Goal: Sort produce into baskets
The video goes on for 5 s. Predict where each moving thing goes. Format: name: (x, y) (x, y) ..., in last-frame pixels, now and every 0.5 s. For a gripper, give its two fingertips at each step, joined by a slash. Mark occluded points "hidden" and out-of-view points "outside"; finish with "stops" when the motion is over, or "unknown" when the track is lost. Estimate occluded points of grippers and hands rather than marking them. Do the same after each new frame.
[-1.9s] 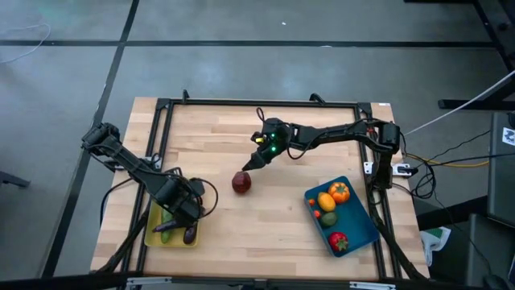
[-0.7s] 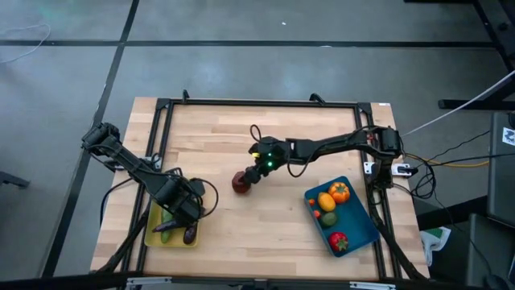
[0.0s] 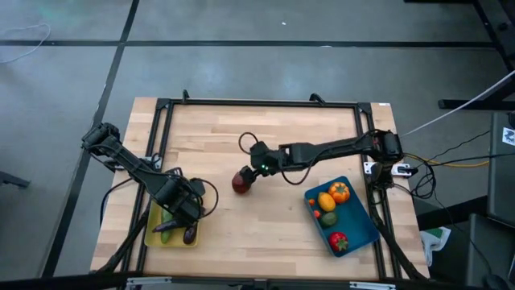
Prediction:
dark red fruit: (241, 182) (241, 182) (241, 182) (241, 182) (241, 183) (243, 187) (243, 195) (242, 208) stops
robot's left gripper: (184, 191)/(188, 204) (184, 191)/(188, 204) (185, 191)/(189, 204) (185, 190)/(189, 203) (186, 190)/(190, 202) (186, 190)/(191, 203) (218, 196)/(220, 209) (227, 200)/(229, 213) (234, 205)/(235, 218) stops
robot's right gripper: (240, 174)/(254, 166) (237, 180)/(251, 172) (235, 182)/(249, 175) (233, 183)/(248, 176) (235, 185)/(248, 178) (241, 192)/(251, 185) (242, 199)/(252, 192) (243, 211)/(252, 203) (241, 213)/(248, 205) stops

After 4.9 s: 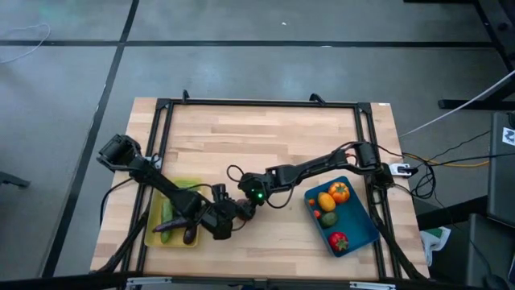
dark red fruit: (245, 209) (245, 209) (247, 208) (260, 201) (287, 196) (321, 206) (346, 213) stops
robot's left gripper: (235, 204)/(236, 216) (235, 203)/(236, 215) (232, 197)/(232, 211) (212, 170)/(213, 185) (207, 147)/(208, 161) (195, 138)/(197, 151) (188, 137)/(190, 149) (196, 144)/(198, 156) (201, 148)/(203, 159) (202, 152)/(203, 164) (202, 152)/(203, 164)
robot's right gripper: (238, 216)/(248, 204) (238, 214)/(246, 203) (241, 212)/(248, 202) (253, 207)/(258, 195) (288, 195)/(292, 181) (321, 212)/(324, 196) (342, 217)/(347, 201) (344, 215)/(348, 199) (344, 218)/(349, 199) (346, 220)/(349, 201) (319, 187)/(316, 166)

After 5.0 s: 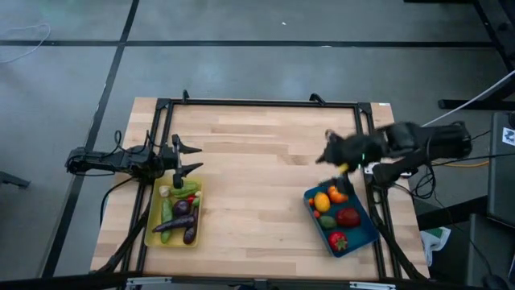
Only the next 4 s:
robot's right gripper: (319, 187)/(316, 166) (320, 166)/(316, 148) (322, 161)/(323, 143) (330, 161)/(331, 144) (324, 162)/(326, 145) (322, 158)/(325, 142) stops

